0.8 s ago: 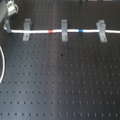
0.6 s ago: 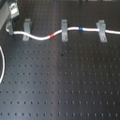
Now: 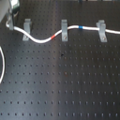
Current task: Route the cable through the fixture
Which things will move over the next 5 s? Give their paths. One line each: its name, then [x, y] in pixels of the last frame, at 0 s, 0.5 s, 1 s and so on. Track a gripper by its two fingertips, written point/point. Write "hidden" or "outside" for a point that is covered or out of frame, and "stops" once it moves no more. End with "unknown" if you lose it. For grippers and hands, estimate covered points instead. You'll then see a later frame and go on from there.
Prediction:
white cable with colored bands: [55, 35] [56, 38] [57, 39] [57, 40] [56, 39] [55, 38] [55, 38] [55, 38] [55, 37] [55, 37] [54, 36]
robot gripper: [12, 30]/[11, 27] [15, 31]/[15, 28] [20, 31]/[20, 28] [24, 29]/[24, 26] [23, 19]/[22, 16] [26, 14]/[25, 11] [27, 11]/[26, 9] [26, 13]/[26, 10] [24, 14]/[24, 12] [22, 19]/[22, 17] [20, 22]/[19, 20]

